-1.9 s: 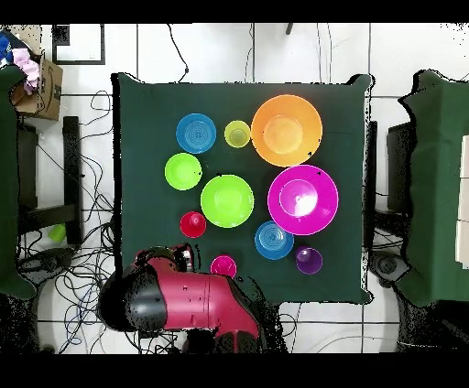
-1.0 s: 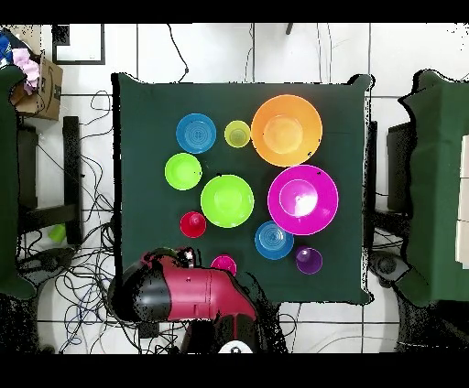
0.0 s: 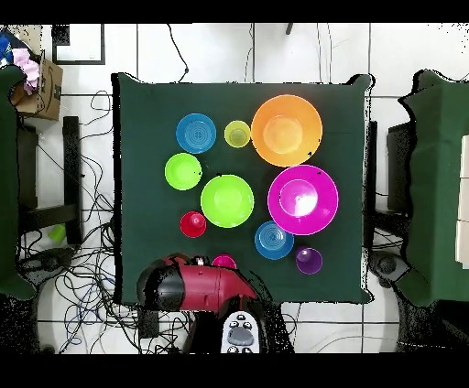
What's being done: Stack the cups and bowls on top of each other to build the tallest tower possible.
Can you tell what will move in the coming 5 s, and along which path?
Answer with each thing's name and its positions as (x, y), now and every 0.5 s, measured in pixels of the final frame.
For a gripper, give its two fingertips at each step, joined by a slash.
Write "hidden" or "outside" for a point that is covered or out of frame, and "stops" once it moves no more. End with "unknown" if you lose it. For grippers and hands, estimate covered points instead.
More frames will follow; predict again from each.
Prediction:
gripper: (184, 262)/(198, 260) (186, 264)/(200, 263) (183, 261)/(198, 260) (183, 258)/(197, 258) (180, 262)/(194, 262) (175, 268)/(189, 268) (176, 271)/(190, 272) (176, 275)/(189, 275) (171, 281)/(184, 282) (171, 286)/(184, 287) (169, 288)/(181, 288)

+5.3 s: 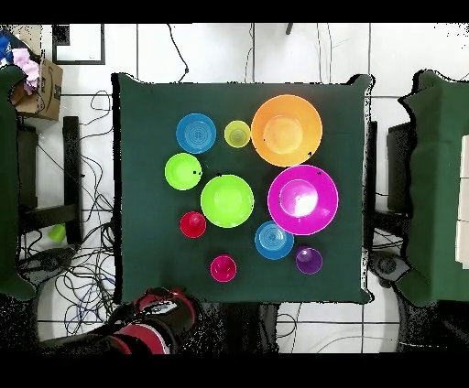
gripper: (168, 288)/(181, 289) (166, 284)/(178, 284) (166, 282)/(179, 283) (166, 281)/(179, 282) (166, 281)/(179, 282) (160, 281)/(173, 281) (150, 304)/(164, 304) (155, 313)/(168, 314) (159, 317)/(172, 318) (160, 320)/(173, 321) (167, 322)/(180, 324)

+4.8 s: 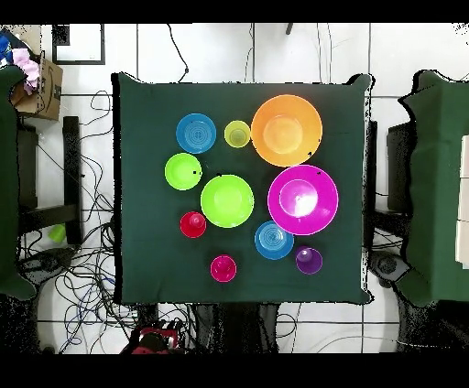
gripper: (164, 321)/(177, 322) (167, 321)/(180, 322) (166, 320)/(179, 322) (170, 323)/(182, 325) (167, 326)/(179, 329) (165, 323)/(178, 327) (166, 305)/(178, 309) (164, 299)/(177, 302) stops

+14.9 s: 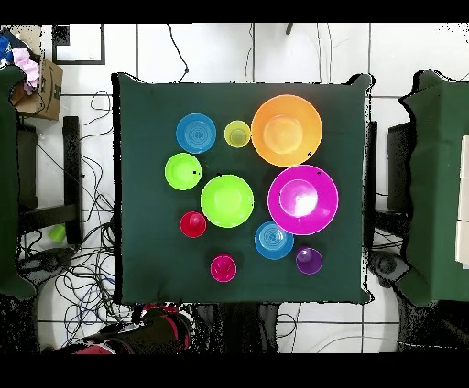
gripper: (164, 299)/(177, 300) (165, 299)/(177, 299) (164, 299)/(177, 299) (164, 299)/(177, 299) (164, 299)/(177, 299) (164, 299)/(177, 299) (165, 299)/(177, 299) (164, 298)/(176, 299) (156, 298)/(170, 301) (160, 289)/(174, 291) (159, 285)/(172, 285)

